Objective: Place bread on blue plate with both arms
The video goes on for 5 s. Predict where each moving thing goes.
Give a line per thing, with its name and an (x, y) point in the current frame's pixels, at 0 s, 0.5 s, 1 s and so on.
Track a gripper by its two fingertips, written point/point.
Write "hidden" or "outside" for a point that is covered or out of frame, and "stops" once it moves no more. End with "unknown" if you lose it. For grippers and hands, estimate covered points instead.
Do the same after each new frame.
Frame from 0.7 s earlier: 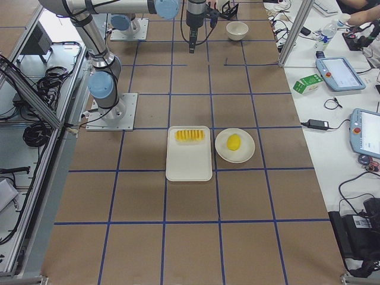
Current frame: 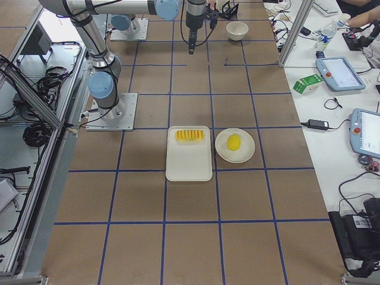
ridged yellow bread: (189, 135) (189, 135) (189, 135) (189, 135) (189, 135) (189, 135) (189, 135) (190, 134) (192, 132) (194, 127) (198, 107)
right gripper: (191, 55)/(191, 51) (193, 71)/(193, 67) (195, 87)/(195, 83) (197, 104)/(197, 99) (198, 122)/(198, 117) (199, 140)/(199, 134) (198, 142)/(198, 135) (197, 142)/(197, 134) (200, 137)/(200, 130) (202, 130)/(202, 124) (207, 110)/(207, 105)

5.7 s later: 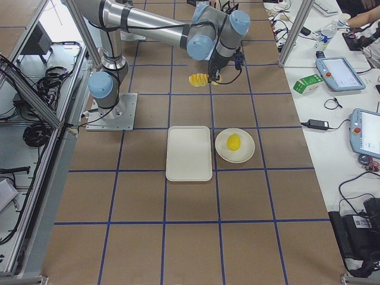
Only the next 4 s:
ridged yellow bread: (204, 80) (206, 66) (207, 58) (206, 53) (205, 56) (204, 58) stops
blue plate: (202, 16) (205, 52) (205, 58) stops
right gripper: (213, 83)/(213, 77) (214, 69)/(214, 63) (213, 61)/(213, 56) (212, 56)/(212, 51) (210, 58)/(210, 54) (210, 61)/(210, 56) (210, 62)/(210, 57) (210, 57)/(210, 52) (211, 53)/(211, 49)
left gripper: (201, 8)/(201, 11) (204, 43)/(204, 45) (205, 49)/(205, 52) (205, 51)/(205, 54) (205, 50)/(205, 53) outside outside outside outside

